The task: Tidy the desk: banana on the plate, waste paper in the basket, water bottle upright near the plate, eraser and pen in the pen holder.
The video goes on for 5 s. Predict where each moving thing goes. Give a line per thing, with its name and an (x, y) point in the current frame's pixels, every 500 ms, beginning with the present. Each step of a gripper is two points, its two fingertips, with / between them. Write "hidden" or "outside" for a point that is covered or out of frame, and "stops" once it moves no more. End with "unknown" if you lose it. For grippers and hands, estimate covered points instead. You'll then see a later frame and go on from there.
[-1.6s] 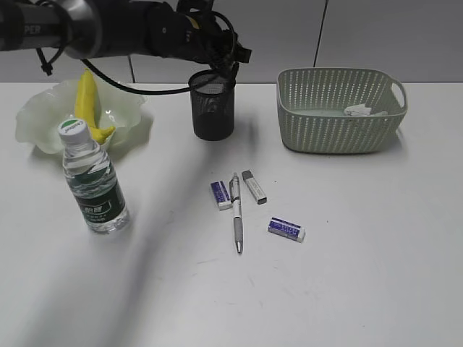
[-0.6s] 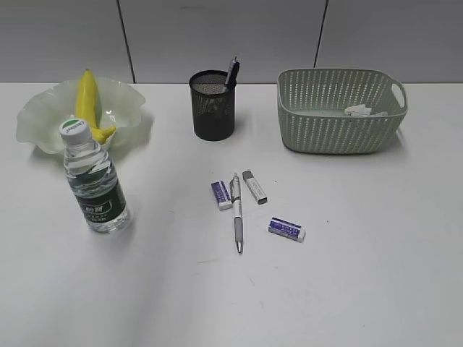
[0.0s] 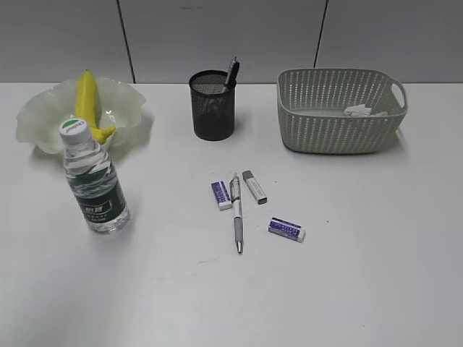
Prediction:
white pen with grey grip: (237, 213) (237, 213) (237, 213) (237, 212) (237, 210) (237, 208) (226, 168) (209, 106) (195, 49) (208, 72) (211, 96)
robot's right gripper: outside outside (413, 168)/(449, 140) (240, 159)/(274, 151) (217, 203)/(249, 198) (237, 225)/(251, 221) (219, 126)/(226, 125) (186, 22)/(193, 20) (199, 63)/(205, 61) (198, 66)/(218, 60) (237, 45)/(262, 38)

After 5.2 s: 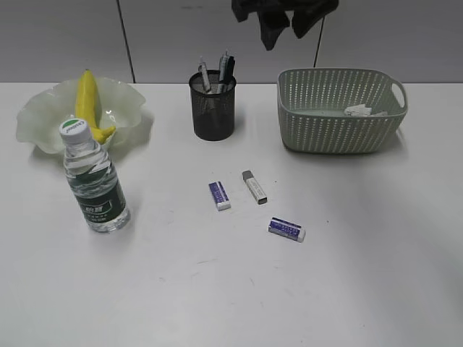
blue and white eraser: (219, 196) (219, 196) (219, 196) (219, 196) (219, 196) (219, 196) (219, 196) (219, 196) (219, 196) (217, 196) (218, 136)
robot's left gripper: outside outside outside outside outside (151, 100)/(173, 98) (201, 131)/(223, 128) (201, 174)/(227, 172) (209, 189)/(233, 188) (211, 190)/(222, 190) (216, 162)/(221, 162)
robot's right gripper: (269, 40)/(297, 30) (337, 32)/(372, 22) outside outside outside stops

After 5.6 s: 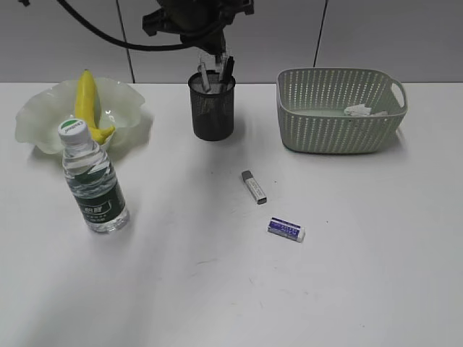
robot's left gripper: (215, 50)/(220, 49) (211, 58)/(215, 57) (202, 65)/(220, 61) (158, 4)/(183, 1) outside outside outside stops
robot's right gripper: outside outside outside outside outside outside outside (407, 177)/(430, 149) (306, 186)/(322, 163) (283, 233)/(296, 211) (281, 243)/(292, 223)

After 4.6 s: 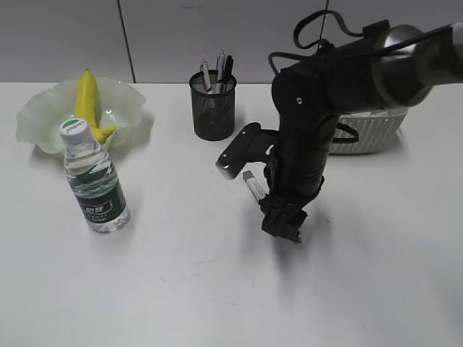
blue and white eraser: (287, 229) (283, 230) (258, 181) (232, 133) (207, 84) (209, 102) hidden hidden hidden hidden hidden
robot's left gripper: outside outside outside outside outside outside outside outside outside outside (69, 79)/(90, 74)
robot's right gripper: (280, 231)/(292, 209) (282, 241)/(291, 225) (220, 118)/(229, 110) (184, 33)/(195, 28) (199, 67)/(211, 65) (195, 60)/(221, 56) (259, 79)/(288, 67) (375, 117)/(410, 97) outside outside outside

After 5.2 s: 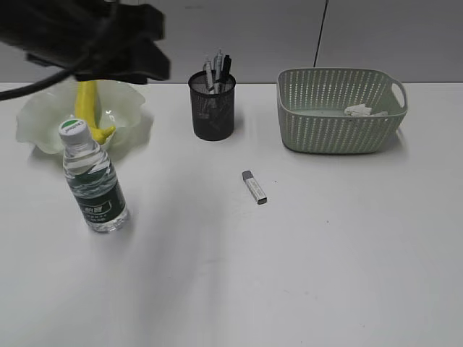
robot's left gripper: (144, 74)/(163, 70) (240, 150)/(261, 146) (248, 176)/(270, 173) (250, 179)/(271, 176) (249, 178)/(270, 174) (246, 170)/(268, 167) (246, 181)/(266, 178) (257, 182)/(259, 182) (258, 165)/(261, 165) (251, 181)/(272, 181) (250, 184)/(268, 185)

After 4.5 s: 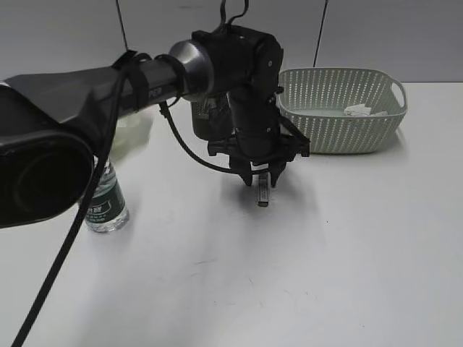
grey and white eraser: (263, 189) (263, 189) (263, 179) (261, 137) (255, 104) (238, 96) (221, 87) (208, 84) (213, 100) stops
robot's left gripper: (251, 180)/(272, 181) (250, 183)/(268, 184) (255, 191)/(276, 193) (261, 183)/(270, 185) (238, 80)/(248, 81) (206, 46)/(215, 45) (207, 79)/(215, 79) (197, 76)/(216, 76) outside outside outside

